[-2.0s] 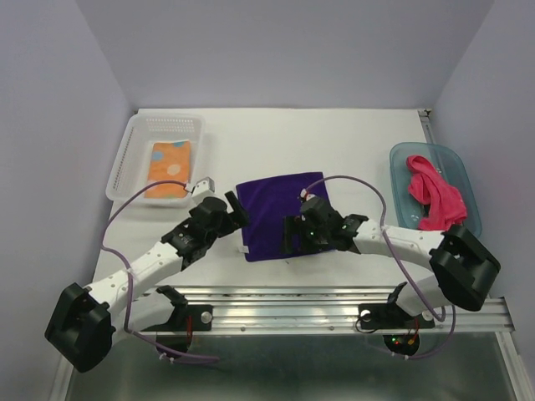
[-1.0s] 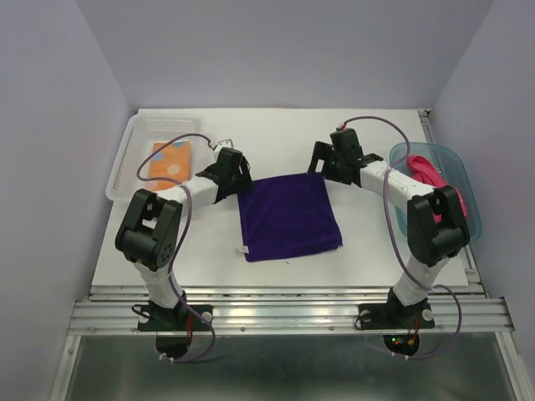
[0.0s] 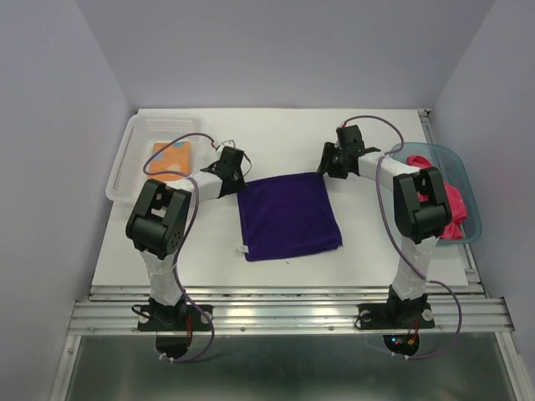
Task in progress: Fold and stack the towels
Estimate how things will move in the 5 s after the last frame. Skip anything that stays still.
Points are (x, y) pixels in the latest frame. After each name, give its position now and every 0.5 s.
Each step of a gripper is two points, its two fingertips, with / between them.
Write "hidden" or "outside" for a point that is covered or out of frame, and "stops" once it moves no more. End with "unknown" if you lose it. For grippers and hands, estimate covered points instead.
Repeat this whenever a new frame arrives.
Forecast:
purple towel: (288, 217) (288, 217) (288, 217) (289, 222) (290, 228) stops
robot's left gripper: (239, 187)/(239, 187) (240, 186)/(240, 186) (240, 186)/(240, 186) (241, 199)/(241, 199) (243, 220)/(243, 220) (244, 236)/(244, 236) (247, 250)/(248, 250) (236, 248)/(258, 242) (234, 242)/(256, 236) (244, 236)/(255, 233) (254, 234)/(254, 234)
robot's right gripper: (316, 172)/(328, 175) (315, 174)/(320, 176) (318, 177)/(318, 177) (327, 190)/(327, 190) (335, 207)/(335, 207) (338, 224)/(338, 224) (338, 237)/(339, 237) (330, 232)/(352, 239) (330, 228)/(352, 234) stops

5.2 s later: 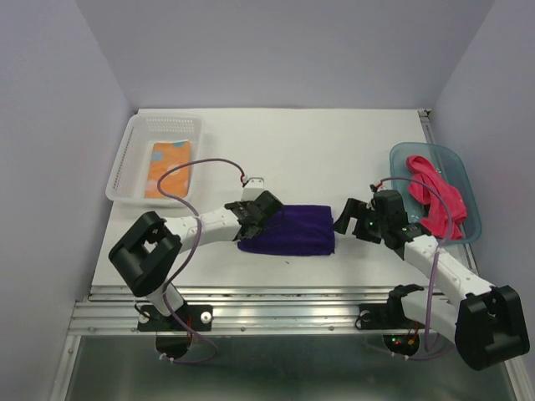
purple towel: (288, 230) (290, 216) (289, 212) (276, 208) (239, 202) (212, 213) (171, 221) (150, 207) (156, 184) (158, 181) (159, 176)
robot's left gripper: (248, 223)/(248, 223) (256, 190)/(256, 190) (273, 173)/(273, 173) (262, 180)/(262, 180) (225, 171)/(225, 171) (197, 182)/(197, 182) (148, 190)/(148, 190) (138, 165)/(138, 165) (144, 143)/(144, 143) (152, 141)/(152, 141) (161, 138)/(161, 138)
robot's right gripper: (331, 227)/(353, 233) (329, 228)/(351, 234) (333, 227)/(356, 234) (344, 228)/(368, 238) (346, 229)/(371, 239) (346, 225)/(371, 235) (342, 220)/(367, 230) (341, 218)/(365, 229) (339, 213)/(363, 223) (333, 207)/(357, 218) (331, 205)/(355, 216)

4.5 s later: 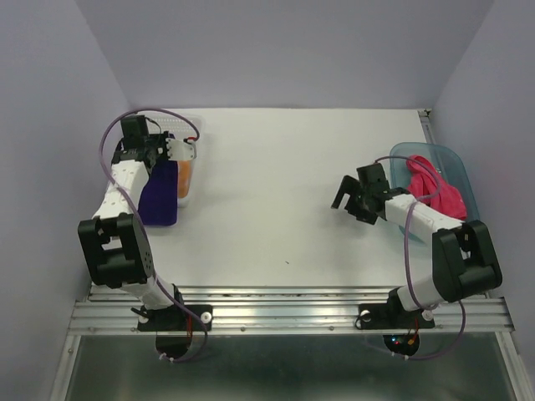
purple towel: (158, 181) (160, 175) (161, 169) (162, 165) stops
pink-red towel: (437, 195) (437, 195) (437, 195) (437, 195) (437, 195) (436, 195) (435, 196) (424, 174) (338, 162) (261, 202) (260, 202)
robot's left gripper: (153, 141)/(153, 141) (161, 138)/(161, 138) (162, 134)/(162, 135) (164, 113)/(170, 137) (190, 68)/(213, 95) (203, 138)/(231, 136) (196, 183)/(222, 173) (192, 190)/(217, 179) (193, 194)/(217, 182) (197, 206)/(221, 194) (216, 231)/(240, 222)
robot's right gripper: (333, 206)/(357, 217) (331, 205)/(355, 216) (330, 203)/(353, 214) (329, 202)/(352, 213) (337, 179)/(362, 189) (414, 152)/(435, 173) (426, 180)/(446, 199) (440, 170)/(440, 170) (346, 117)/(353, 117) (351, 185)/(376, 195) (314, 218)/(340, 222)

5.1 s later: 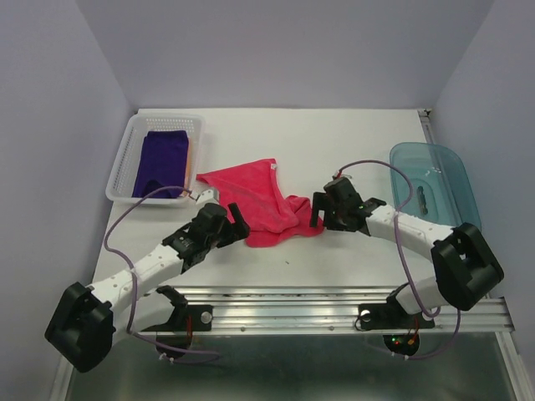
pink-red towel: (260, 202) (260, 202) (260, 202) (258, 202) (257, 203) (274, 186) (292, 179) (303, 201) (297, 191) (290, 183) (288, 187)
robot's left gripper: (224, 235)/(248, 228) (244, 245)/(264, 240) (255, 239)/(255, 239) (252, 244)/(252, 244) (254, 199)/(254, 199) (248, 142)/(248, 142) (223, 125)/(223, 125) (252, 126)/(252, 126) (248, 106)/(248, 106) (250, 97)/(250, 97) (252, 107)/(252, 107)
robot's right gripper: (312, 222)/(337, 225) (312, 225)/(331, 228) (314, 228)/(328, 230) (317, 230)/(317, 230) (316, 194)/(316, 194) (345, 147)/(345, 147) (391, 103)/(391, 103) (382, 106)/(382, 106) (344, 106)/(344, 106) (338, 108)/(338, 108) (332, 111)/(332, 111)

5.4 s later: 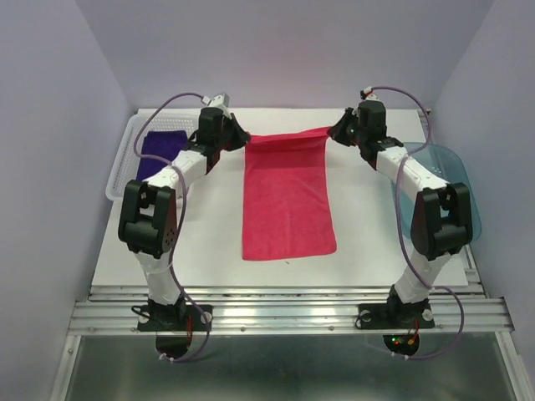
pink-red towel: (288, 196) (288, 209) (288, 212) (288, 214) stops
robot's left gripper: (249, 137)/(249, 137) (249, 168)/(249, 168) (248, 191)/(248, 191) (248, 212)/(248, 212) (247, 224)/(247, 224) (247, 242)/(247, 242) (248, 249)/(250, 248) (234, 255)/(254, 245) (231, 204)/(256, 194) (232, 178)/(253, 173) (235, 177)/(247, 175)
robot's right gripper: (330, 131)/(330, 131) (327, 168)/(327, 168) (328, 186)/(328, 186) (331, 204)/(331, 204) (331, 221)/(331, 221) (330, 233)/(330, 233) (330, 240)/(331, 241) (324, 240)/(344, 247) (315, 191)/(339, 198) (309, 169)/(334, 175) (314, 174)/(337, 180)

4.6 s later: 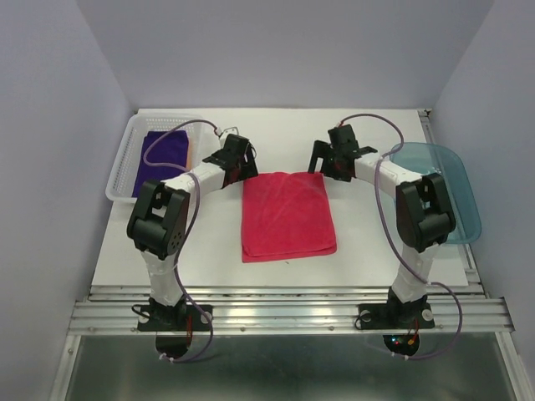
pink-red towel: (288, 217) (288, 217) (288, 217) (288, 217) (287, 216) (287, 219) (288, 225) (288, 229) stops
robot's left gripper: (232, 177)/(252, 172) (237, 179)/(248, 177) (246, 177)/(246, 177) (243, 176)/(243, 176) (240, 174)/(240, 174) (239, 184)/(239, 184) (244, 210)/(244, 210) (243, 222)/(243, 222) (244, 240)/(244, 240) (234, 253)/(255, 246) (231, 240)/(254, 233)
robot's right gripper: (310, 171)/(334, 177) (315, 173)/(337, 180) (316, 174)/(330, 178) (320, 175)/(321, 176) (322, 171)/(322, 171) (325, 178)/(325, 178) (330, 199)/(330, 199) (333, 217)/(333, 217) (332, 233)/(332, 233) (327, 241)/(341, 246) (327, 238)/(347, 244)

